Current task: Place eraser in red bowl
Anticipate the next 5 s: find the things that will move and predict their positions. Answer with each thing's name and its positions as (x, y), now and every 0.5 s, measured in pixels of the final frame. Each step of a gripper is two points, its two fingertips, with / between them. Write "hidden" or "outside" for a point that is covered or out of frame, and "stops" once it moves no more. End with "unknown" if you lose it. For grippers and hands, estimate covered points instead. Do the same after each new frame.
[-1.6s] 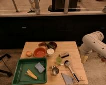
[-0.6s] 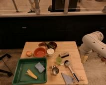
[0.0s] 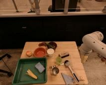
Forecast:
robot's right gripper: (82, 62)/(79, 50) (82, 62)/(79, 50) (82, 62)/(79, 50) (82, 62)/(79, 50) (81, 63)/(77, 51) (79, 64)/(76, 52) (79, 64)/(74, 53) (78, 64)/(74, 54) (77, 63)/(72, 53) (76, 63)/(71, 53) (75, 62)/(70, 52)

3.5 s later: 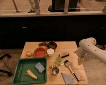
robot's right gripper: (78, 64)/(74, 54) (77, 63)/(72, 53) (76, 63)/(71, 53) (75, 62)/(70, 52) (73, 61)/(68, 51) (72, 60)/(67, 51) (71, 59)/(67, 50) (70, 59)/(66, 50) (69, 59)/(65, 50) (68, 59)/(64, 50) (67, 59)/(63, 51)

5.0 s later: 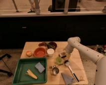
whiteboard eraser: (64, 55) (64, 55) (64, 55) (63, 56) (63, 56) (63, 56) (63, 56) (62, 56) (62, 56) (60, 55) (58, 55)
green plastic cup: (59, 60) (58, 60) (58, 61) (57, 61) (57, 61) (57, 61) (56, 61) (56, 61) (55, 61) (55, 62) (56, 61)
robot's right gripper: (67, 59)/(63, 51) (66, 60)/(63, 51) (66, 60)/(63, 52) (65, 59)/(63, 53) (64, 57)/(63, 56) (64, 57)/(64, 57) (64, 57)/(63, 57) (63, 57)/(63, 56) (62, 56)/(61, 55) (59, 55)/(59, 55) (58, 54)/(58, 54)

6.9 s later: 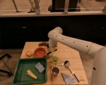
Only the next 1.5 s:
whiteboard eraser: (52, 51) (49, 50) (46, 50) (43, 51)
robot's right gripper: (51, 50)/(50, 49) (48, 49)/(48, 49) (45, 50)/(45, 49) (42, 51)/(42, 51)

